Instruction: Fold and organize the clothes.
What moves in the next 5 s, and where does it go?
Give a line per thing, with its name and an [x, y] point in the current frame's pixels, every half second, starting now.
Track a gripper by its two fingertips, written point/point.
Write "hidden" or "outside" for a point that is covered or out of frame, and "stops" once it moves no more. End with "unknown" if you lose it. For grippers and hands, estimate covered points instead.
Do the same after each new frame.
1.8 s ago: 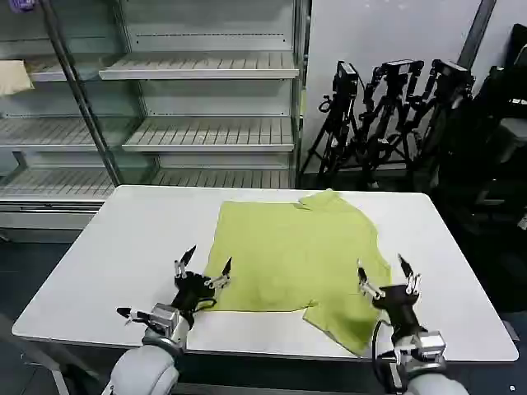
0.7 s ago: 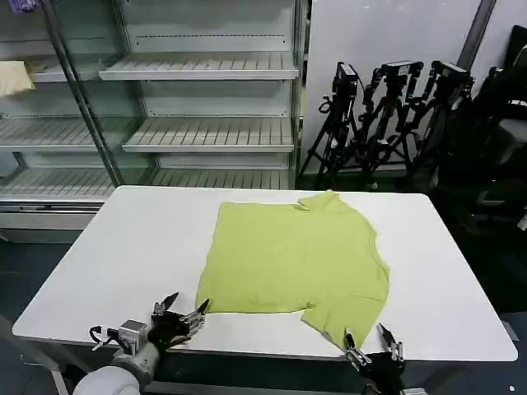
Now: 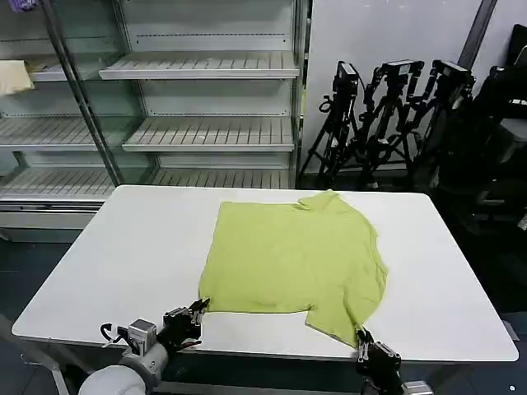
lime green T-shirt: [299, 263] [299, 247] [298, 239] [298, 237] [298, 237] [298, 238] [297, 242] [294, 248] [290, 257] [282, 274] [281, 280]
robot's left gripper: [207, 300]/[207, 300] [213, 262]/[214, 262] [215, 246]/[216, 247] [204, 243]/[229, 248] [200, 240]/[226, 246] [204, 255]/[230, 263] [217, 261]/[217, 261] [217, 264]/[217, 264] [199, 281]/[199, 281] [166, 302]/[196, 311] [166, 279]/[198, 290]
robot's right gripper: [363, 312]/[363, 312] [370, 267]/[370, 267] [359, 246]/[359, 246] [341, 245]/[367, 239] [356, 242]/[384, 239] [369, 264]/[398, 262] [381, 270]/[381, 270] [379, 273]/[379, 273] [379, 289]/[379, 289] [363, 315]/[395, 308] [374, 276]/[410, 269]

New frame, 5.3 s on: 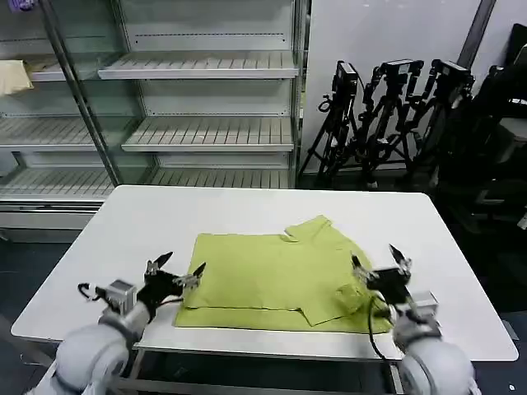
lime green T-shirt: [281, 280] [281, 280] [281, 280] [281, 280] [281, 280] [281, 280] [280, 280] [280, 284] [280, 292] [280, 296] [280, 296]
robot's left gripper: [175, 256]/[203, 265] [184, 236]/[209, 242] [189, 229]/[212, 233] [189, 231]/[212, 235] [200, 236]/[200, 236] [203, 239]/[203, 239] [198, 235]/[198, 235] [199, 246]/[200, 246] [200, 262]/[201, 263] [199, 268]/[200, 268] [196, 272]/[197, 272]
robot's right gripper: [354, 241]/[385, 236] [322, 212]/[349, 208] [328, 210]/[353, 207] [319, 210]/[342, 207] [324, 215]/[324, 215] [319, 216]/[319, 216] [323, 213]/[323, 213] [334, 224]/[334, 224] [345, 249]/[345, 249] [353, 256]/[353, 256] [348, 262]/[352, 261]

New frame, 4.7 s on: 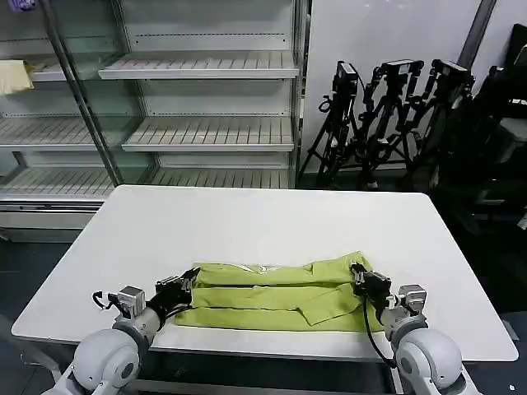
lime green T-shirt: [280, 296] [280, 296] [280, 296] [280, 296] [280, 296] [280, 296] [280, 296] [276, 295] [248, 290] [207, 283] [206, 282]
robot's left gripper: [198, 269]/[199, 269] [182, 272]/[209, 279] [181, 270]/[210, 276] [176, 284]/[204, 285] [177, 287]/[205, 286] [176, 290]/[204, 290] [194, 292]/[195, 292] [196, 288]/[197, 288] [162, 271]/[163, 271] [104, 244]/[104, 244] [147, 234]/[147, 234]
robot's right gripper: [355, 258]/[355, 258] [336, 265]/[363, 261] [349, 257]/[377, 253] [353, 258]/[382, 253] [353, 260]/[382, 255] [352, 261]/[381, 256] [353, 262]/[382, 257] [355, 261]/[384, 255] [354, 259]/[383, 253] [355, 259]/[384, 253] [359, 263]/[389, 257]

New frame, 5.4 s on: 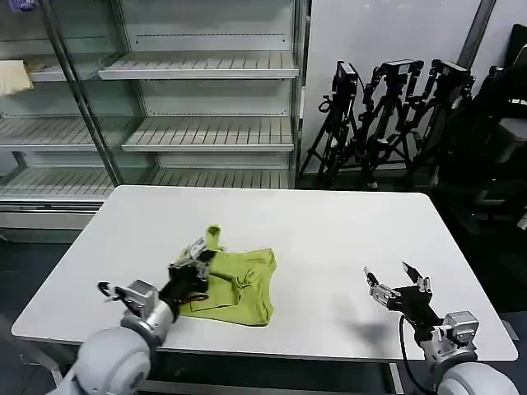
lime green T-shirt: [226, 285] [226, 285] [226, 285] [226, 286] [226, 286] [226, 286] [226, 286] [226, 286] [207, 283] [188, 279] [127, 264]
robot's left gripper: [205, 246]/[205, 246] [240, 259]/[240, 259] [246, 258]/[246, 259] [236, 247]/[264, 259] [205, 237]/[234, 245] [181, 262]/[209, 266] [177, 269]/[204, 271] [192, 272]/[192, 272] [197, 277]/[197, 277] [190, 275]/[191, 275] [113, 251]/[113, 252]
robot's right gripper: [371, 263]/[402, 258] [379, 261]/[411, 257] [381, 260]/[413, 256] [383, 258]/[415, 255] [379, 256]/[410, 253] [380, 258]/[412, 254] [380, 260]/[412, 256] [380, 260]/[412, 257] [378, 260]/[410, 256] [377, 261]/[409, 257] [370, 256]/[402, 252]

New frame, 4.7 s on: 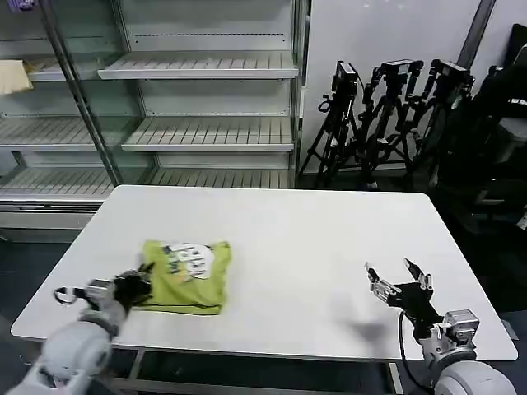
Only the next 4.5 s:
lime green T-shirt: [180, 277] [91, 255] [117, 260] [172, 271] [194, 275] [207, 278] [220, 281] stops
robot's left gripper: [172, 269]/[173, 269] [70, 234]/[71, 234] [113, 240]/[114, 241] [200, 266]/[201, 267] [220, 258]/[221, 259] [227, 254]/[258, 257] [230, 232]/[261, 229] [141, 210]/[172, 215] [126, 206]/[157, 216] [134, 208]/[164, 220]
robot's right gripper: [375, 259]/[407, 255] [368, 255]/[399, 250] [371, 258]/[402, 254] [379, 258]/[411, 254] [379, 253]/[411, 248] [380, 251]/[412, 246] [378, 241]/[411, 236] [355, 229]/[387, 223] [331, 225]/[362, 217] [333, 226]/[363, 218]

